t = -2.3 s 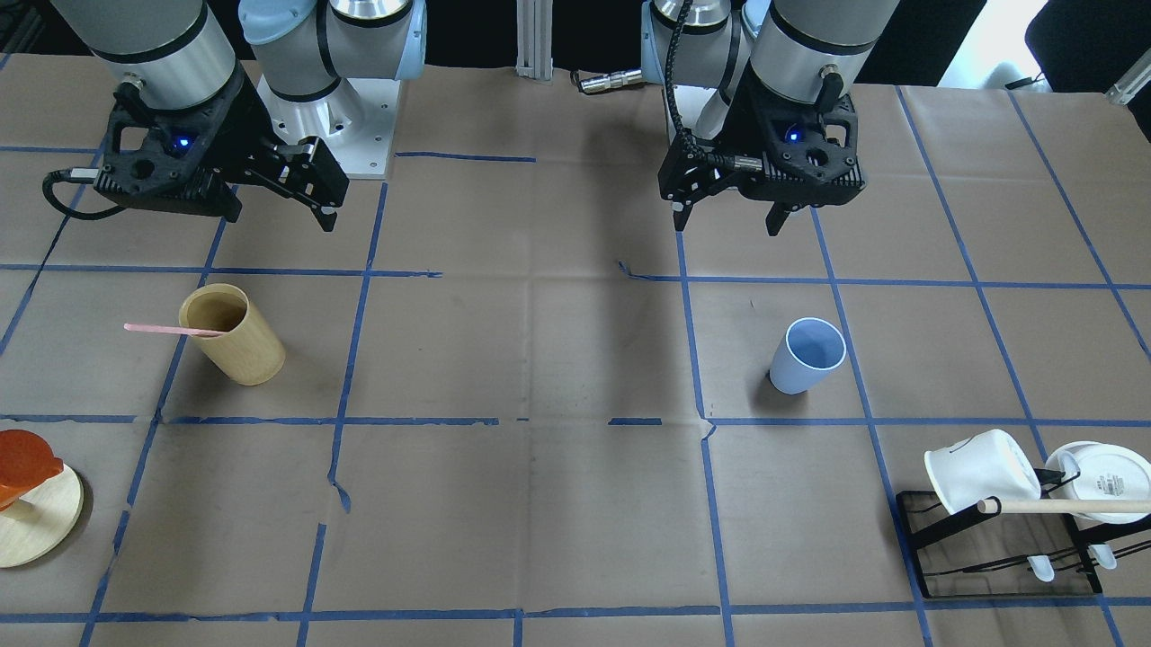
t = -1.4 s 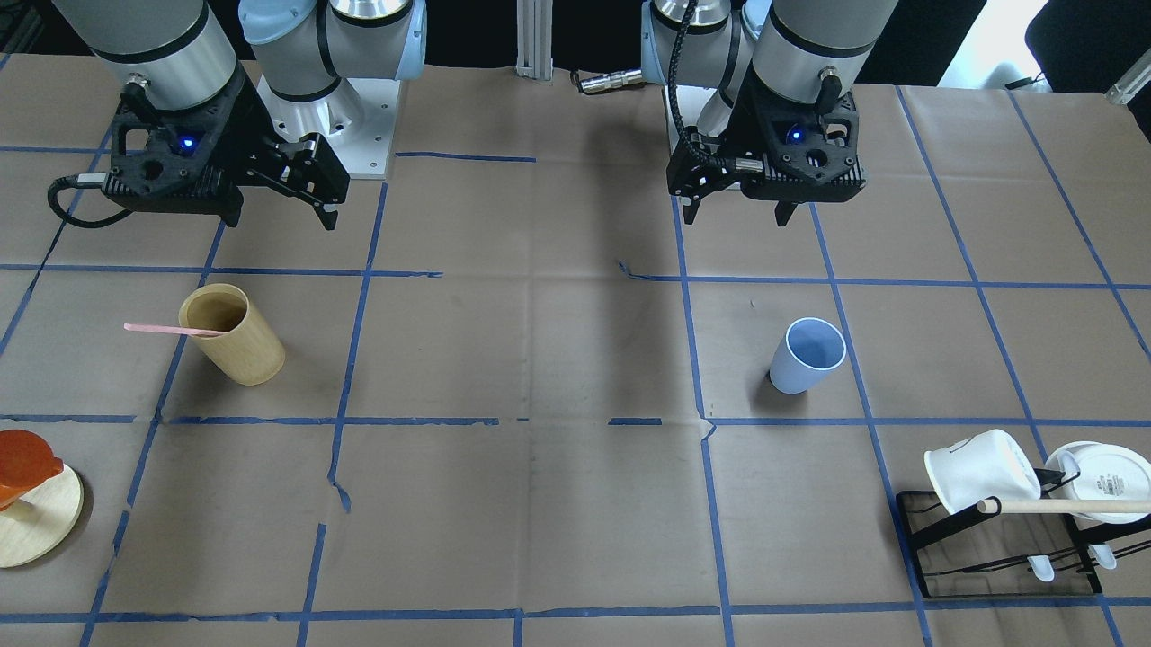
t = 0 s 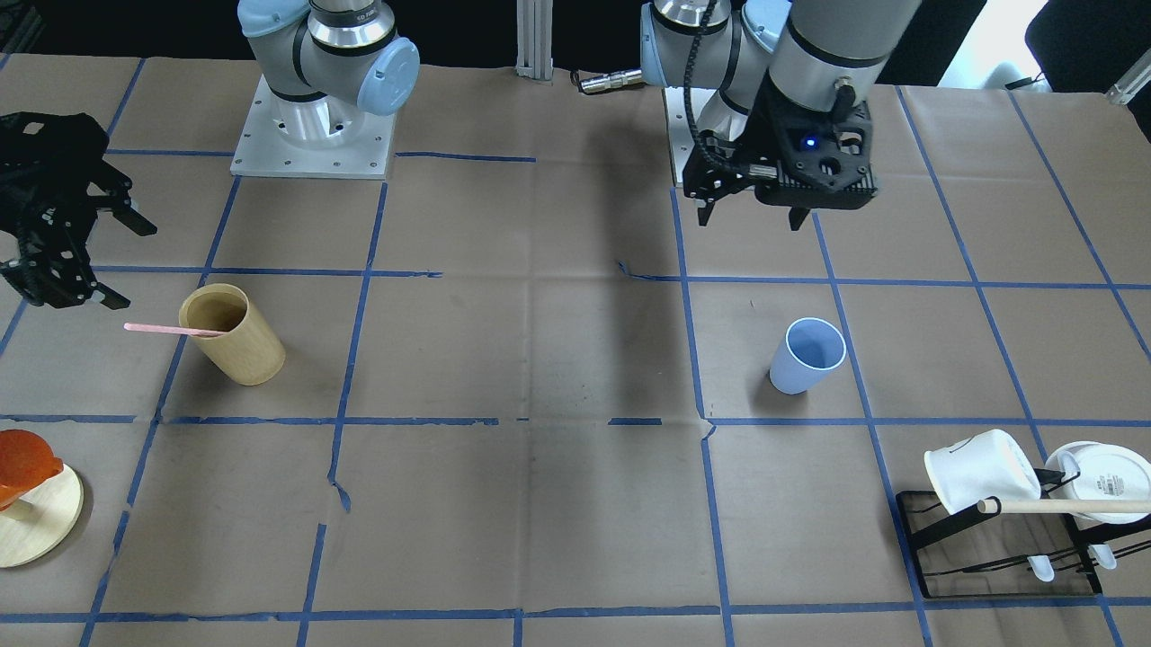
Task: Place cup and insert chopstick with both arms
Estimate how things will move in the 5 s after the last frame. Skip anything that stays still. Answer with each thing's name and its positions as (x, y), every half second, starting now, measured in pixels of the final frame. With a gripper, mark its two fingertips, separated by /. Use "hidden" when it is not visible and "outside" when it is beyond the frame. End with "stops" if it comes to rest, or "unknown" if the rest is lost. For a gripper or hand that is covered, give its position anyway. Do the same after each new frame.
light blue cup: (806, 356) (806, 356) (806, 356) (806, 356) (806, 356) (806, 356) (774, 360) (719, 368) (645, 383) (572, 398) (525, 408)
pink chopstick: (194, 332) (194, 332) (194, 332) (194, 332) (194, 332) (194, 332) (195, 332) (194, 330) (186, 316) (178, 303) (160, 289)
robot's left gripper: (788, 223)/(705, 219) (842, 251)/(765, 243) (828, 302)/(760, 298) (820, 324)/(757, 322) (812, 345)/(752, 343) (792, 351)/(764, 350) (778, 350)/(775, 350) (683, 351)/(679, 351) (554, 377)/(550, 377) (505, 397)/(499, 398) (528, 390)/(474, 393)
robot's right gripper: (150, 236)/(121, 303) (137, 258)/(136, 316) (132, 286)/(142, 343) (139, 300)/(152, 356) (150, 322)/(168, 376) (153, 318)/(173, 367) (150, 322)/(165, 354) (150, 329)/(154, 339) (146, 329)/(149, 336) (133, 308)/(136, 315) (94, 271)/(97, 278)

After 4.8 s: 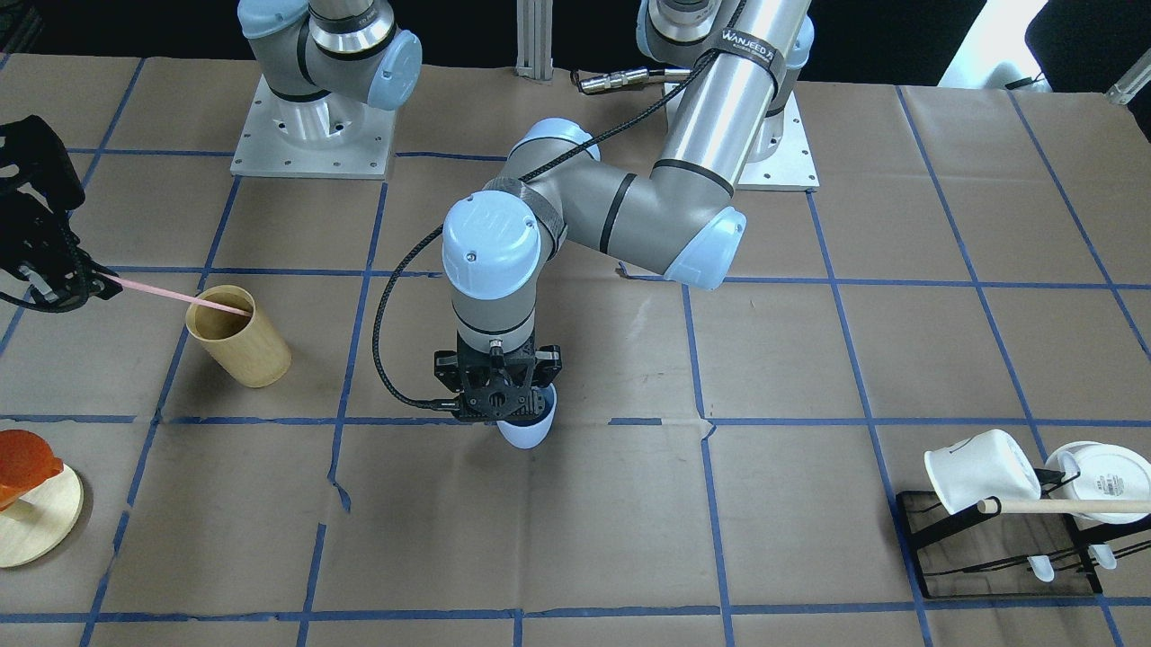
pink chopstick: (173, 295) (139, 279) (116, 269) (148, 276) (320, 305) (410, 314) (473, 315) (507, 319) (509, 324) (509, 336) (509, 348)
robot's left gripper: (518, 393)/(483, 395) (562, 378)/(485, 385) (666, 301)/(581, 305) (764, 247)/(682, 248) (780, 232)/(699, 233) stops
robot's right gripper: (111, 284)/(114, 291) (59, 253)/(61, 260) (17, 236)/(17, 245) (95, 238)/(92, 248) (271, 263)/(269, 272) (407, 290)/(405, 299) (461, 279)/(459, 288) (484, 272)/(482, 280) (486, 280)/(483, 287) (484, 291)/(480, 298) (487, 306)/(482, 314)

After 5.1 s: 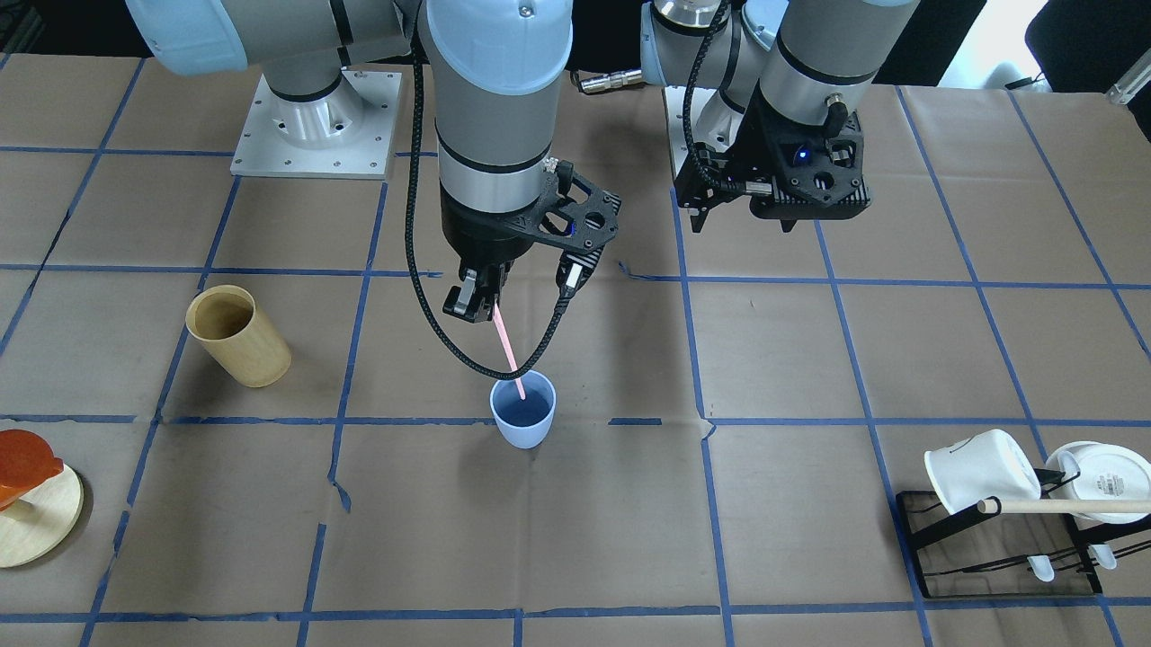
pink chopstick: (509, 350) (504, 364) (500, 374) stops
robot's right gripper: (488, 306)/(483, 315) (499, 289)/(478, 331) (506, 271)/(471, 341) (439, 265)/(380, 340) (306, 253)/(206, 305) (226, 232)/(122, 228) (286, 210)/(190, 201) (339, 216)/(245, 213) stops

